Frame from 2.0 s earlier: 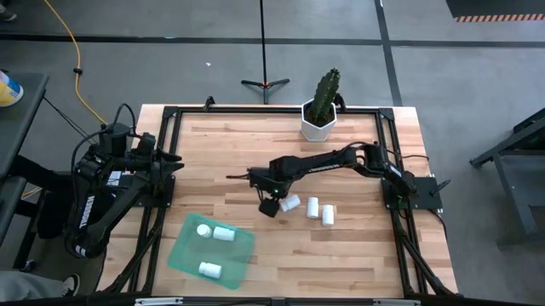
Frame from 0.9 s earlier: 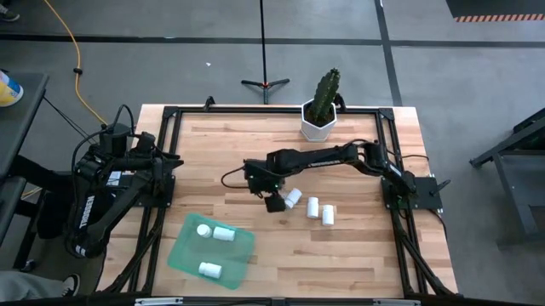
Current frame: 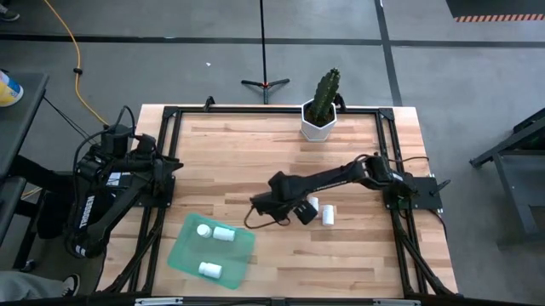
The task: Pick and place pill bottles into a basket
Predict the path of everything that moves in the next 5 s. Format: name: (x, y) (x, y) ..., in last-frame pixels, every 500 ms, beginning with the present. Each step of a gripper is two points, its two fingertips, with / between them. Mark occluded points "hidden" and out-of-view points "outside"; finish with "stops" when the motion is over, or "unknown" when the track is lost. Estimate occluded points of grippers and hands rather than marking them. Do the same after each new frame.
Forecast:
white pill bottle: hidden hidden hidden hidden (264, 209) (265, 210) (267, 214) (276, 220) (270, 227) (260, 235) (250, 242)
robot's right gripper: (300, 202)/(290, 191) (306, 204)/(297, 194) (297, 205)/(287, 195) (294, 201)/(296, 187) (252, 209)/(261, 199) (255, 213)/(265, 204) (261, 223)/(268, 215) (274, 230)/(279, 223) (253, 250)/(256, 244) (219, 257)/(220, 253) (249, 250)/(253, 245)

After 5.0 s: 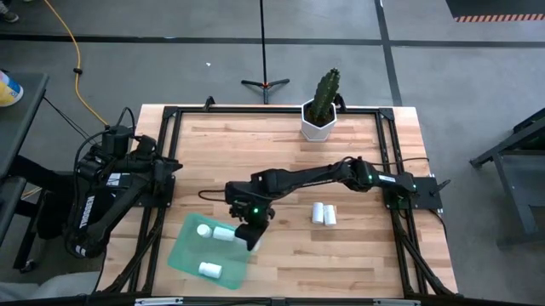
white pill bottle: (250, 242) (251, 240) (203, 234) (211, 241) (225, 249) (234, 244) (250, 237) (251, 238) (251, 241) (249, 246) (246, 251)
robot's left gripper: (179, 162)/(183, 166) (178, 162)/(183, 165) (178, 162)/(183, 165) (177, 164)/(183, 166) (177, 164)/(183, 167) (177, 164)/(183, 167) (175, 166)/(182, 168) (175, 163)/(182, 165) (178, 149)/(183, 152) stops
robot's right gripper: (249, 250)/(253, 245) (252, 247)/(256, 242) (206, 245)/(207, 242) (207, 255)/(211, 253) (221, 254)/(226, 252) (236, 255)/(243, 254) (243, 243)/(251, 242) (245, 243)/(254, 243) (247, 244)/(256, 244) (244, 254)/(253, 254) (243, 257)/(252, 256)

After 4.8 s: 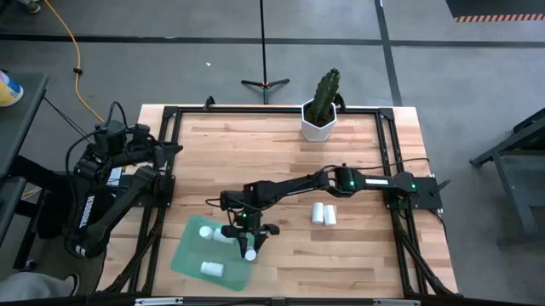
white pill bottle: (250, 252) (241, 249) (228, 248) stops
robot's left gripper: (178, 144)/(184, 147) (178, 148)/(184, 151) (178, 150)/(184, 153) (178, 152)/(183, 156) (177, 154)/(183, 159) (177, 155)/(183, 159) (176, 158)/(182, 162) stops
robot's right gripper: (244, 258)/(253, 258) (241, 257)/(254, 256) (233, 247)/(245, 247) (232, 219)/(243, 218) (249, 176)/(258, 169) (283, 174)/(294, 167) (305, 206)/(315, 198) (310, 208)/(322, 204) (310, 212)/(322, 208) (300, 216)/(310, 208) (313, 220)/(321, 210)

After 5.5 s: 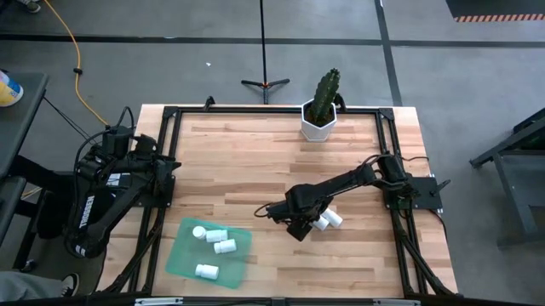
white pill bottle: (319, 221) (319, 220) (318, 220) (319, 223) (315, 224) (311, 226) (303, 226) (285, 223) hidden hidden hidden
robot's right gripper: (312, 224)/(320, 213) (310, 223)/(319, 212) (308, 223)/(318, 211) (312, 229)/(324, 215) (306, 230)/(315, 220) (307, 228)/(312, 222) (296, 223)/(301, 218) (259, 215)/(265, 209) (241, 218)/(246, 211) (231, 232)/(234, 224) (231, 244)/(234, 236)

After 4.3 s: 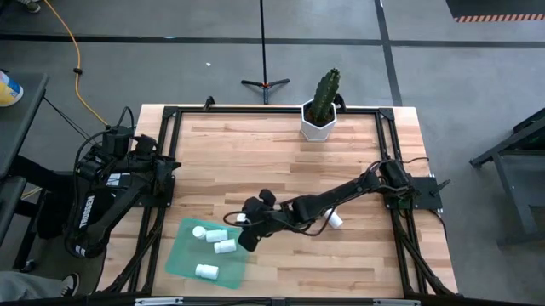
white pill bottle: (225, 247) (225, 247) (226, 247) (227, 247) (227, 248) (228, 248) (230, 249) (231, 249) (235, 250) (239, 250) (240, 250)
white pill bottle: hidden hidden hidden hidden (239, 258) (240, 250) (242, 239) (244, 232) stops
robot's right gripper: (236, 222)/(240, 214) (231, 242)/(234, 234) (231, 244)/(233, 235) (227, 243)/(229, 233) (228, 251)/(231, 239) (232, 244)/(237, 230) (223, 221)/(228, 206) (242, 184)/(251, 170) (285, 208)/(296, 197) (316, 221)/(326, 209) (315, 220)/(326, 209)

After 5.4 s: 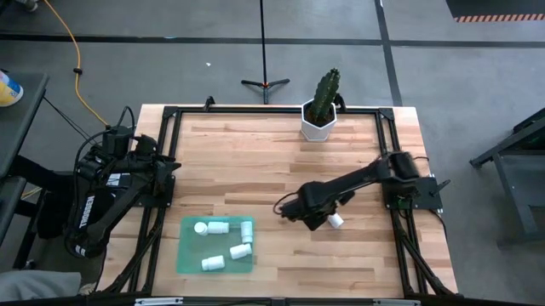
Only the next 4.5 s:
white pill bottle: (334, 218) (334, 219) (333, 221) (328, 225) (320, 227) (304, 226) hidden hidden (222, 239) (222, 240)
robot's right gripper: (329, 213)/(341, 203) (321, 220)/(334, 212) (322, 223)/(335, 215) (312, 229)/(324, 222) (316, 228)/(322, 224) (285, 225)/(289, 219) (248, 224)/(251, 216) (217, 243)/(218, 235) (218, 246)/(221, 230) (206, 232)/(208, 212)

